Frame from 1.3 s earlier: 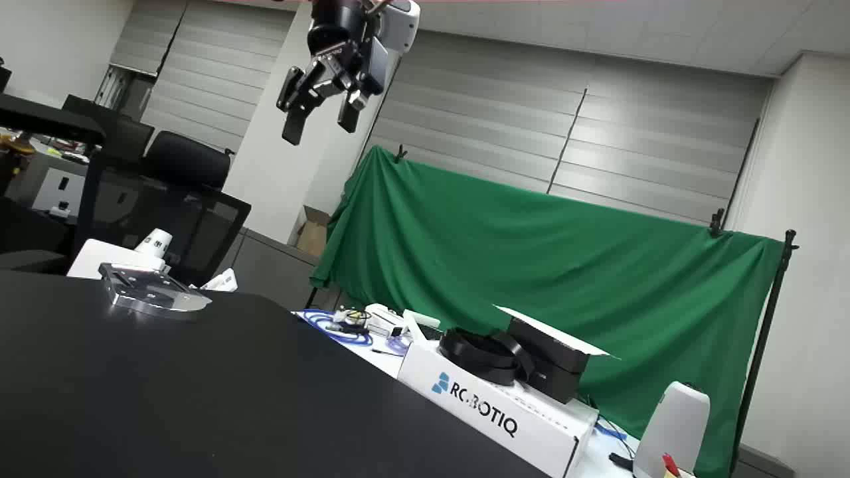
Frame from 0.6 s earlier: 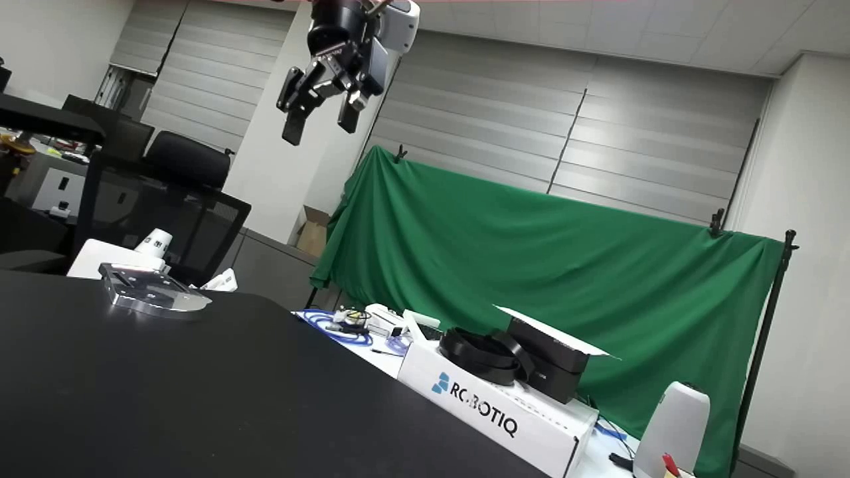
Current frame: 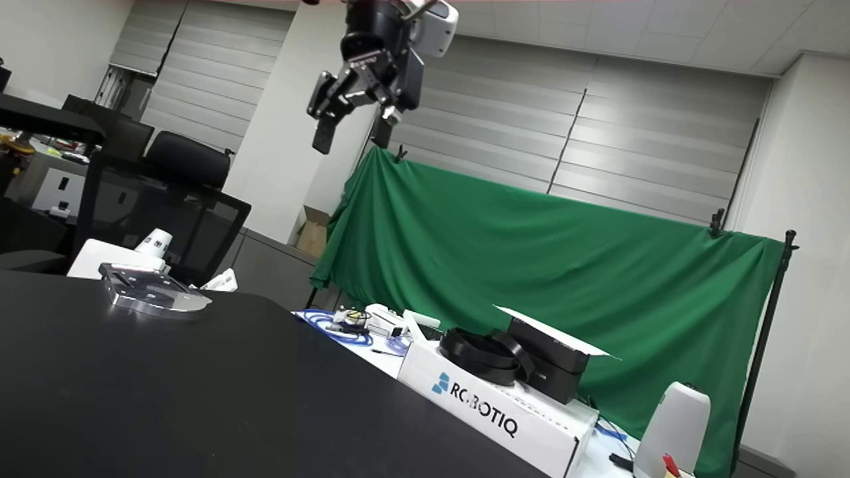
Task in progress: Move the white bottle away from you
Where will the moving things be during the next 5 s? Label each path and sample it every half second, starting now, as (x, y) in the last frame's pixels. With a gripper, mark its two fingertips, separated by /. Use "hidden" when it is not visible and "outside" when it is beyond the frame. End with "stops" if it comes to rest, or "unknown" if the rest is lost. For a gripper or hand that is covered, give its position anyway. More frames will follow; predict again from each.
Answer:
gripper: (377, 145)/(323, 151) (461, 180)/(395, 180) (477, 192)/(407, 189) (501, 208)/(429, 203) (565, 321)/(484, 290) (580, 417)/(490, 368) outside/(473, 429) outside/(471, 437) outside outside outside

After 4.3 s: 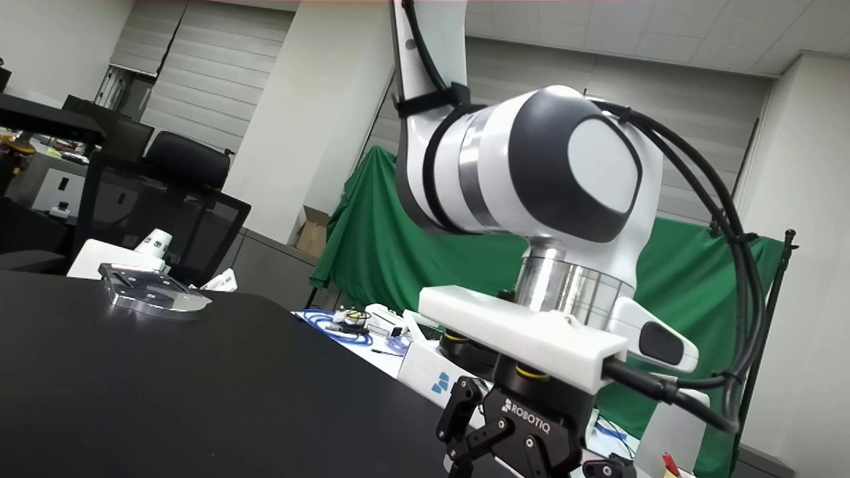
white pill bottle: hidden hidden hidden hidden (444, 412) (412, 387) (417, 392) (427, 401) (433, 408) (432, 415) (431, 422)
gripper: outside outside outside outside (479, 398)/(451, 382) (430, 363)/(408, 353) (435, 367)/(413, 357) (446, 382)/(425, 373) (450, 391)/(429, 381) (450, 405)/(429, 395) (459, 403)/(428, 387)

